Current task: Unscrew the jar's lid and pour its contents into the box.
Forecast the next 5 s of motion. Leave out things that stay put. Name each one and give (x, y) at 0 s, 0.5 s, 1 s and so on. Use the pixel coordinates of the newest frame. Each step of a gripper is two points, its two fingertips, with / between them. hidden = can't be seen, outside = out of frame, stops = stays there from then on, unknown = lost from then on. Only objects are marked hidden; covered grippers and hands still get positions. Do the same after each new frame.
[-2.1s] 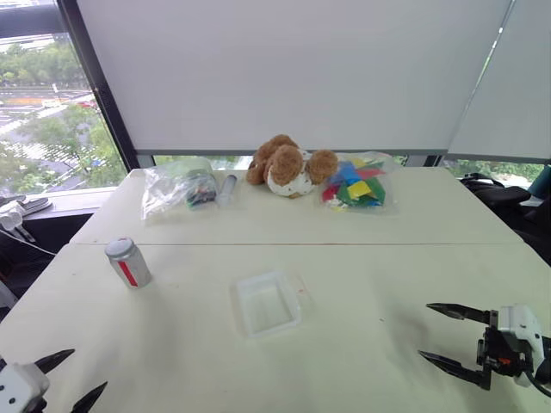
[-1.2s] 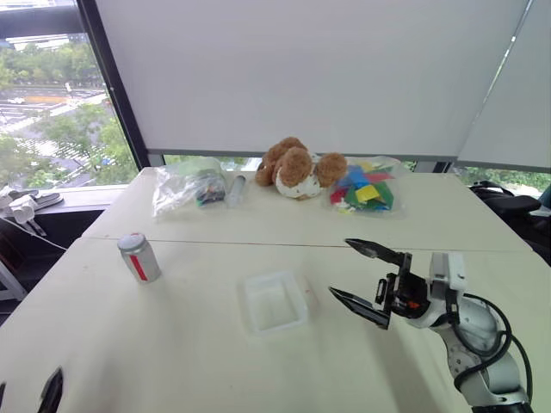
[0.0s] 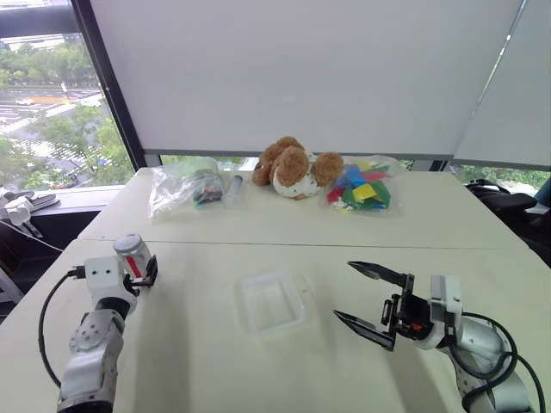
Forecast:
silver jar with red stripe: (134, 262) (137, 259) (197, 253) (252, 285) (256, 285) (256, 283) (256, 282) (258, 278) stops
gray lid with red mark: (126, 244) (130, 242) (189, 231) (251, 259) (254, 260) (253, 259) (253, 257) (254, 253) (256, 253) stops
left gripper: (114, 256)/(155, 255) (121, 250)/(152, 249) (195, 241)/(217, 255) (257, 268)/(271, 292) (259, 268)/(275, 293) (260, 266)/(276, 292) (260, 264)/(277, 290) (263, 261)/(279, 285) stops
right gripper: (347, 262)/(333, 311) (349, 262)/(334, 308) (322, 243)/(307, 287) (256, 230)/(242, 271) (251, 235)/(238, 275) (260, 229)/(252, 271) (268, 223)/(267, 267) (263, 225)/(262, 272) (260, 226)/(257, 270) (257, 226)/(252, 268) (255, 227)/(248, 266)

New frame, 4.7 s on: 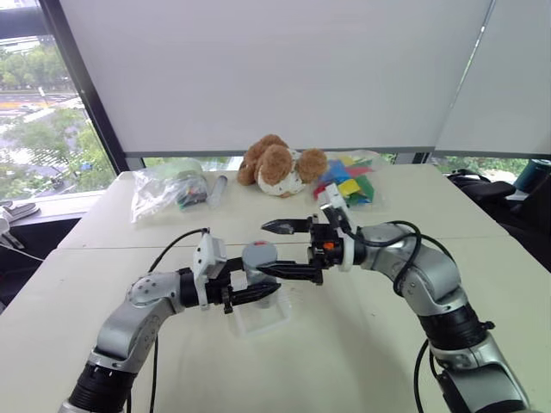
silver jar with red stripe: (261, 278) (261, 279) (262, 281) (261, 280) (260, 280) (260, 282) (260, 282) (251, 279) (236, 267) (227, 248) (220, 229)
gray lid with red mark: (259, 254) (260, 255) (260, 256) (259, 255) (258, 256) (257, 257) (257, 257) (292, 236) (377, 261) (417, 289) (417, 290)
left gripper: (264, 261)/(282, 285) (265, 262)/(282, 286) (265, 264)/(282, 288) (265, 263)/(282, 287) (264, 263)/(280, 287) (263, 265)/(280, 289) (263, 265)/(280, 289) (255, 263)/(270, 287) (241, 253)/(255, 275) (231, 234)/(246, 254) (222, 214)/(241, 236)
right gripper: (261, 227)/(256, 268) (252, 226)/(243, 266) (243, 226)/(230, 264) (248, 229)/(238, 268) (259, 234)/(254, 273) (259, 233)/(254, 272) (251, 238)/(248, 271) (284, 225)/(282, 246) (374, 251)/(364, 264) (419, 262)/(400, 285) (371, 268)/(362, 312)

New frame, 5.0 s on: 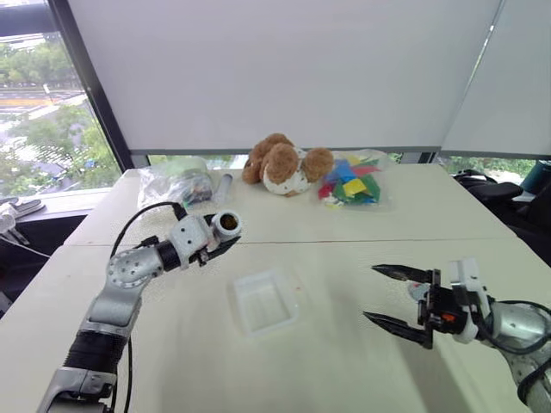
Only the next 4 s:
silver jar with red stripe: (220, 229) (243, 244) (224, 236) (205, 228) (163, 241) (115, 270) (102, 279) stops
left gripper: (222, 214)/(241, 236) (244, 252)/(257, 232) (223, 236)/(239, 231) (203, 219)/(220, 229) (155, 228)/(180, 239) (101, 259)/(132, 259) (87, 272)/(126, 272) (85, 285)/(127, 284) (85, 293)/(124, 297)
right gripper: (371, 268)/(362, 312) (365, 268)/(357, 311) (361, 268)/(352, 311) (356, 267)/(347, 311) (339, 264)/(331, 311) (323, 265)/(318, 314) (328, 268)/(324, 317) (344, 272)/(339, 319) (358, 275)/(353, 323)

